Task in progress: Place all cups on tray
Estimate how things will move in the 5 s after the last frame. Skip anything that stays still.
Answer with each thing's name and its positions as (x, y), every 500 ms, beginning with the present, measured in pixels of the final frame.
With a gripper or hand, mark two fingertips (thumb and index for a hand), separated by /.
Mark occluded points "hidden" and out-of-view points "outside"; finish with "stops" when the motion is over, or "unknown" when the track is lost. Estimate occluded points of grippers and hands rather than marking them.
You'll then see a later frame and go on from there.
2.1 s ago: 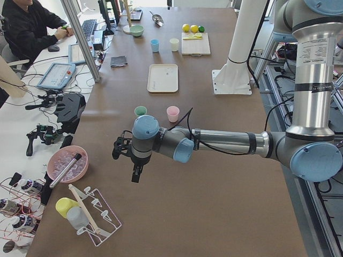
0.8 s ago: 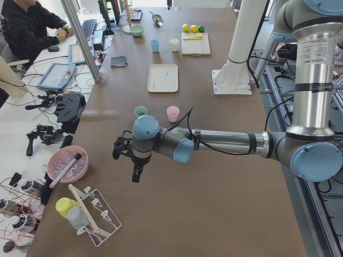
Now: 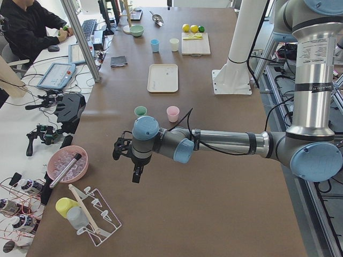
hand on the left: (64, 29)/(68, 33) (48, 13)/(51, 13) (34, 2)/(37, 1) (28, 2)/(29, 1) (51, 16)/(53, 16) (68, 25)/(72, 27) stops
hand on the right: (66, 29)/(70, 35) (66, 28)/(69, 34) (65, 28)/(68, 33) (65, 28)/(68, 33) outside outside outside (66, 26)/(70, 28) stops
robot's left gripper: (136, 179)/(141, 162) (137, 180)/(141, 162) (137, 180)/(141, 162) (137, 180)/(141, 162) (136, 176)/(141, 158) (129, 156)/(136, 141) (127, 139)/(133, 125) (131, 131)/(135, 117) (133, 130)/(137, 116) (139, 128)/(143, 114) (157, 123)/(161, 111)
robot's right gripper: (169, 10)/(171, 6) (169, 10)/(170, 6) (168, 10)/(170, 7) (168, 9)/(169, 5) (167, 9)/(168, 5) (166, 11)/(167, 8) (161, 24)/(162, 20) (166, 36)/(167, 33) (173, 43)/(173, 39) stops

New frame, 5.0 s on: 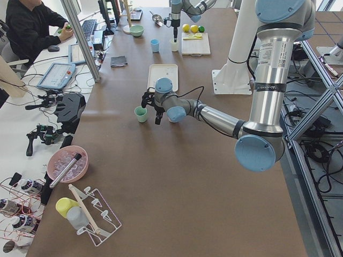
pink cup: (173, 114) (173, 114) (173, 114) (173, 114) (173, 114) (171, 109) (170, 103) (170, 92) (171, 80) (172, 72) (172, 74)
cream cup: (174, 45) (173, 44) (173, 44) (172, 43) (167, 42) (167, 46) (169, 51) hidden hidden hidden hidden
robot's left gripper: (157, 123)/(161, 111) (163, 122)/(166, 110) (164, 122)/(167, 110) (165, 122)/(168, 110) (169, 121)/(172, 110) (171, 118)/(171, 116) (169, 104)/(169, 104) (166, 88)/(166, 88) (168, 77)/(168, 77) (174, 77)/(174, 77) (173, 81)/(173, 80)
robot's right gripper: (175, 43)/(175, 39) (176, 44)/(175, 41) (175, 44)/(175, 44) (170, 40)/(170, 40) (167, 41)/(167, 41) (168, 45)/(168, 45) (170, 53)/(170, 53) (170, 63)/(170, 63) (166, 63)/(167, 60) (157, 47)/(159, 44) (153, 37)/(154, 32)

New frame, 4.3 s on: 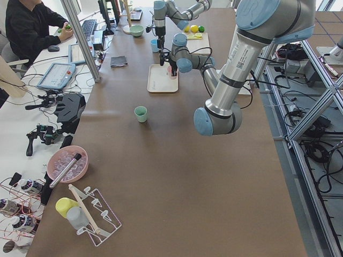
pink cup: (172, 72) (172, 73) (172, 75) (173, 76) (173, 77) (173, 77) (171, 78) (169, 79) stops
robot's left gripper: (172, 76)/(172, 76) (174, 79)/(174, 79) (173, 81)/(173, 81) (173, 82)/(173, 82) (174, 83)/(174, 82) (173, 82)/(173, 81) (171, 83)/(171, 83) (169, 83)/(169, 83) (168, 84)/(168, 80) (165, 85)/(166, 75) (149, 89)/(152, 80)
robot's right gripper: (160, 54)/(162, 51) (153, 39)/(155, 35) (155, 37)/(156, 32) (157, 42)/(157, 36) (157, 43)/(157, 38) (158, 44)/(158, 38) (158, 44)/(158, 39) (158, 45)/(158, 39) (158, 45)/(158, 41) (154, 43)/(154, 43) (150, 44)/(150, 43)

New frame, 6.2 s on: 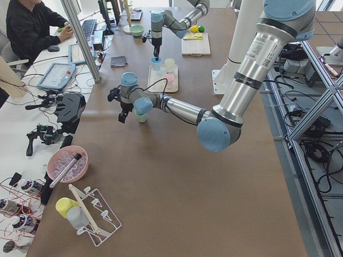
green cup: (141, 114) (141, 114) (141, 114) (138, 107) (136, 99) (138, 91) (149, 78) (153, 79) (155, 81) stops
robot's left gripper: (123, 122)/(130, 112) (128, 121)/(135, 111) (133, 122)/(140, 112) (137, 121)/(141, 114) (136, 113)/(136, 113) (134, 94)/(134, 94) (148, 82)/(148, 81) (155, 83)/(155, 83) (152, 85)/(153, 81) (136, 90)/(139, 79) (119, 110)/(125, 97)
robot's right gripper: (157, 61)/(157, 61) (156, 63)/(156, 63) (155, 63)/(155, 61) (150, 56)/(153, 51) (149, 46)/(152, 42) (153, 38)/(155, 33) (156, 32)/(157, 27) (160, 27)/(161, 22) (161, 21)/(162, 16) (160, 14)/(162, 9) (163, 14)/(165, 10)

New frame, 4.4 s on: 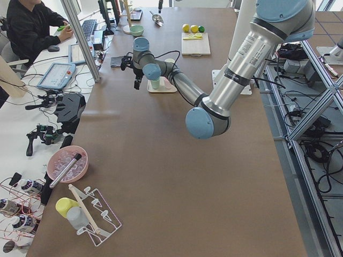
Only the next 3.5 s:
robot's left gripper: (138, 89)/(141, 78) (120, 107)/(126, 94) (120, 137)/(125, 123) (128, 162)/(132, 145) (130, 161)/(134, 143) (136, 164)/(138, 146) (135, 169)/(138, 152) (136, 171)/(138, 153)
robot's right gripper: (160, 14)/(161, 9) (163, 14)/(165, 10) (164, 12)/(166, 8) (166, 8)/(169, 4) (167, 5)/(170, 1) stops

